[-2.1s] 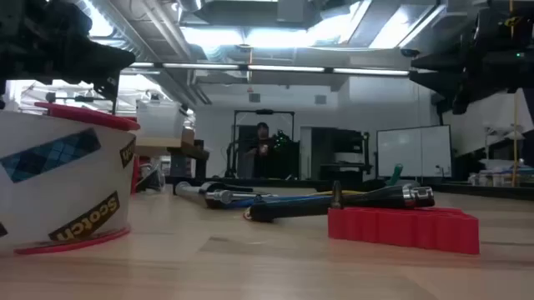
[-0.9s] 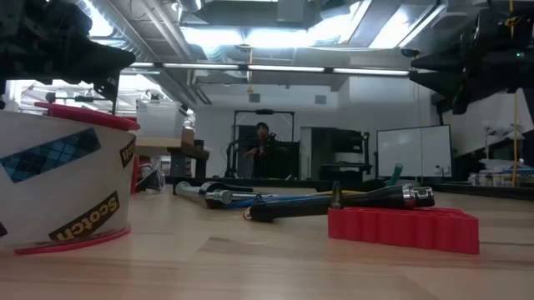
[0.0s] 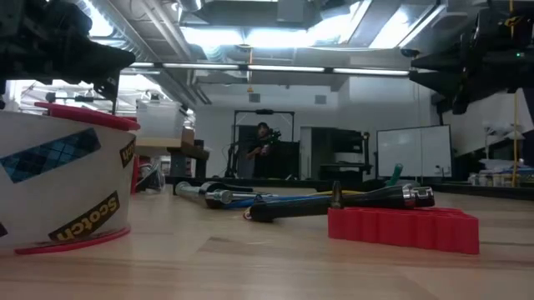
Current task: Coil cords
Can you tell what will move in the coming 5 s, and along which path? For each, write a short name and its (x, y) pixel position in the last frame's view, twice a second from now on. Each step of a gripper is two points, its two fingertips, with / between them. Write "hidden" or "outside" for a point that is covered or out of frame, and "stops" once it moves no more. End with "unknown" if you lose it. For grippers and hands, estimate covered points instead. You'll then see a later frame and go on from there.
robot's left gripper: (133, 61)/(132, 61) (133, 61)/(133, 60) (138, 24)/(138, 24) outside (153, 39)/(152, 38) (160, 58)/(159, 55) (161, 69)/(154, 47) (125, 54)/(117, 31) outside outside outside
robot's right gripper: (410, 67)/(409, 79) (411, 66)/(409, 78) (414, 56)/(410, 68) (415, 53)/(411, 65) (415, 53)/(411, 64) (415, 53)/(411, 64) (415, 53)/(411, 64) (415, 53)/(411, 64) (415, 52)/(411, 64) (418, 49)/(412, 61) (418, 49)/(412, 61)

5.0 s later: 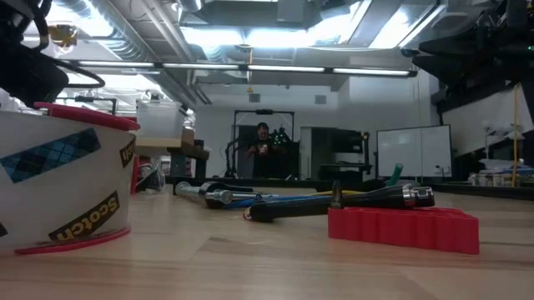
robot's left gripper: outside outside outside outside (55, 168)/(71, 160) (85, 170)/(98, 166) (105, 93)/(114, 71) outside outside outside outside
robot's right gripper: (418, 49)/(412, 61) (418, 50)/(412, 62) (420, 48)/(413, 60) (420, 47)/(413, 58) (420, 45)/(413, 54) (419, 45)/(413, 53) stops

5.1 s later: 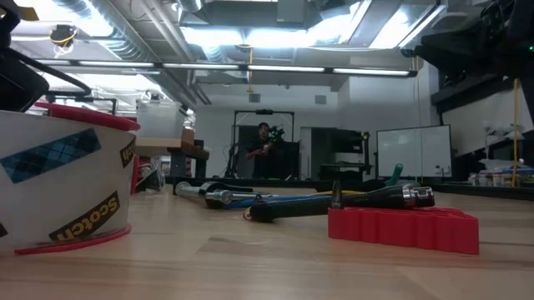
black cord spool: hidden hidden hidden hidden hidden hidden (232, 43) (247, 33) (262, 24) (260, 33) (258, 42)
green cord: hidden hidden hidden hidden hidden hidden (239, 46) (253, 33) (267, 23) (265, 33) (264, 43)
Scotch tape roll in red dispenser: (58, 178) (58, 178) (58, 178) (73, 178) (79, 178) stops
robot's left gripper: outside outside outside outside (87, 103)/(90, 98) (177, 28)/(177, 23) (217, 50)/(217, 45) (244, 34)/(244, 29) (250, 33)/(250, 27) (253, 52)/(253, 49) (253, 50)/(254, 46)
robot's right gripper: (421, 42)/(415, 50) (421, 42)/(414, 50) (421, 41)/(415, 50) (421, 40)/(415, 50) (421, 44)/(413, 54) (405, 46)/(399, 57) (389, 41)/(383, 52) (328, 29)/(328, 38) (286, 24)/(283, 38) (280, 26)/(279, 41) (273, 43)/(274, 53)

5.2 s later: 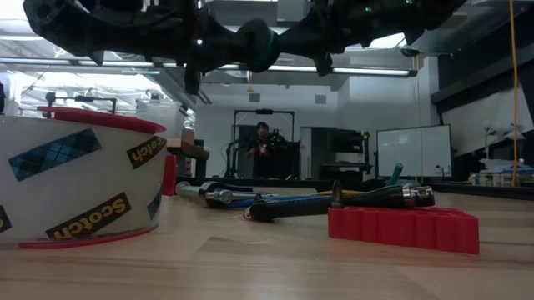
black cord spool: (257, 46) (258, 36) (268, 25) (274, 12) (281, 31) (282, 34) (282, 34) (286, 42) (287, 44) (284, 44) (280, 45)
green cord: (264, 47) (259, 37) (268, 27) (274, 13) (281, 31) (282, 34) (282, 35) (285, 44) (285, 46) (284, 44) (281, 40)
robot's left gripper: (253, 51)/(253, 46) (252, 49)/(254, 38) (236, 18)/(237, 3) (228, 30)/(228, 20) (224, 34)/(226, 31) (225, 29)/(226, 29) (232, 44)/(233, 50) (239, 44)/(242, 53) (249, 49)/(252, 58) (248, 63)/(248, 65) (256, 66)/(256, 66)
robot's right gripper: (273, 47)/(273, 49) (275, 37)/(275, 37) (285, 29)/(285, 29) (290, 15)/(290, 15) (299, 37)/(299, 37) (298, 36)/(298, 36) (298, 35)/(298, 35) (303, 45)/(303, 45) (303, 44)/(303, 44) (302, 44)/(302, 44) (303, 35)/(303, 35)

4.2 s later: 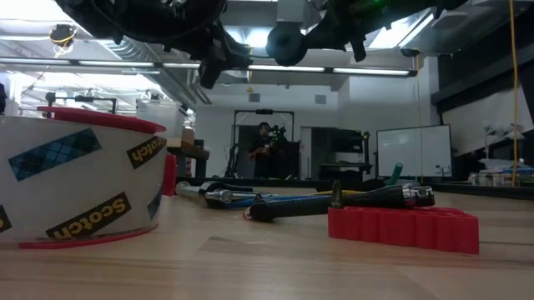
black cord spool: (287, 44) (283, 44) (278, 45) (277, 41) (287, 19) (301, 35) (308, 71) (284, 28) (300, 18) (311, 67) (313, 88)
green cord: (285, 46) (282, 42) (280, 38) (275, 34) (270, 24) (290, 28) (281, 59) (247, 52) (278, 59) (298, 44) (280, 53)
robot's left gripper: (249, 55)/(252, 63) (247, 66)/(248, 67) (264, 53)/(264, 53) (263, 18)/(263, 18) (221, 56)/(221, 56) (258, 17)/(258, 17) outside (188, 53)/(188, 53) (216, 68)/(216, 68) outside outside
robot's right gripper: (303, 44)/(303, 44) (303, 43)/(303, 43) (296, 31)/(296, 31) (292, 43)/(292, 43) (302, 8)/(302, 8) (316, 34)/(316, 34) (329, 80)/(329, 80) (295, 18)/(295, 18) (317, 16)/(317, 16) (327, 68)/(327, 68) (327, 88)/(327, 88)

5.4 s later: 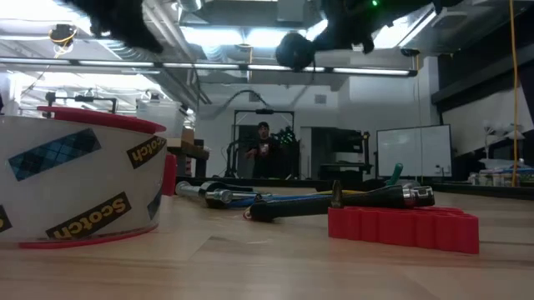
black cord spool: (295, 52) (319, 54) (306, 47) (294, 40) (282, 32) (288, 13) (318, 69) (347, 103) (374, 131) (388, 143) (370, 136)
green cord: (260, 85) (297, 86) (280, 87) (263, 89) (246, 90) (257, 82) (299, 74) (318, 93) (332, 118) (339, 137) (325, 171)
robot's left gripper: (163, 51)/(163, 51) (209, 28)/(209, 28) outside outside (152, 52)/(152, 52) (178, 70)/(178, 70) outside outside outside outside outside
robot's right gripper: (311, 47)/(311, 47) (333, 47)/(333, 47) (357, 82)/(357, 82) (352, 113)/(352, 113) (297, 34)/(297, 34) (305, 16)/(305, 16) (332, 63)/(332, 63) (355, 101)/(355, 101) (378, 124)/(378, 124) (391, 130)/(391, 130) (374, 121)/(374, 121)

